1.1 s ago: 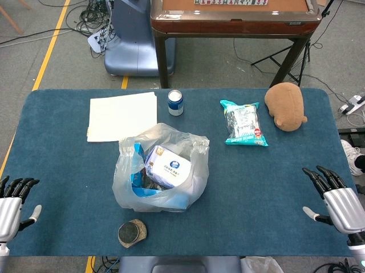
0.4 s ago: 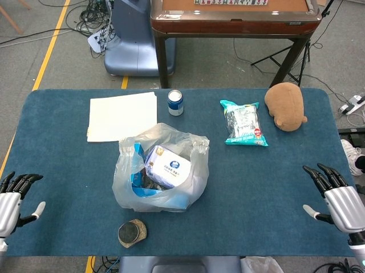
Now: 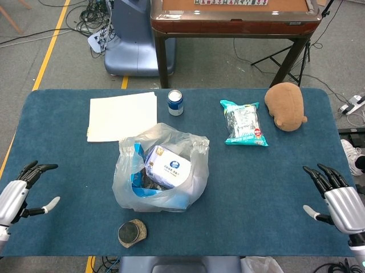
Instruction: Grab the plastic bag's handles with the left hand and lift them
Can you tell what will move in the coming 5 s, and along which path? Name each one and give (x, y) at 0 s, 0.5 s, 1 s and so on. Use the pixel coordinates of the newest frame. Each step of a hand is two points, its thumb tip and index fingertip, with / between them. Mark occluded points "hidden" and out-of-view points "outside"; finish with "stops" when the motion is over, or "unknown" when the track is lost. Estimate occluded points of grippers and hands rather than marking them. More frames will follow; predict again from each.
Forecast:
left robot hand: (59, 197)/(58, 166) (84, 197)/(94, 164) (103, 193)/(123, 161) (125, 187)/(153, 163) (142, 177)/(173, 162) (159, 171)/(186, 161) (170, 162)/(198, 158) (180, 155)/(210, 158) (187, 149)/(217, 153) (191, 158)/(209, 159) (188, 167)/(186, 168)
right robot hand: (303, 206)/(303, 167) (306, 206)/(306, 167) (308, 208)/(309, 168) (310, 208)/(311, 169) (311, 208)/(313, 169) (312, 208)/(315, 169) (313, 209)/(316, 169) stops

